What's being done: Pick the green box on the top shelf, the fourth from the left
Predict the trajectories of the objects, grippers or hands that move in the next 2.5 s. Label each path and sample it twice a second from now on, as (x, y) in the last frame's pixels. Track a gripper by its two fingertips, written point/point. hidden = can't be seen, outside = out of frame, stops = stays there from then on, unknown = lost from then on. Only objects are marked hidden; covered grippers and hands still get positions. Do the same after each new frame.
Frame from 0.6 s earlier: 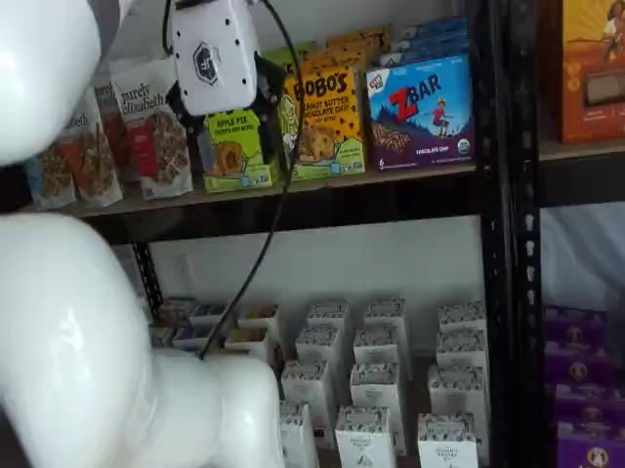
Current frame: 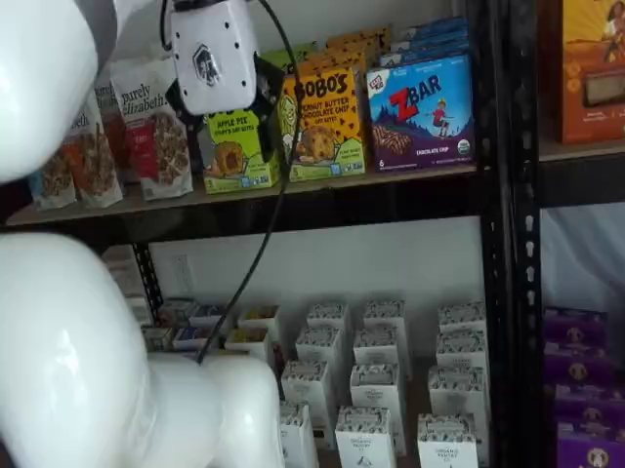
white gripper with black fingers: (196, 168)/(268, 162) (194, 158)/(266, 152) (196, 145)/(250, 141) (191, 132)/(240, 127) (192, 116)/(240, 110) (200, 106)/(247, 100)

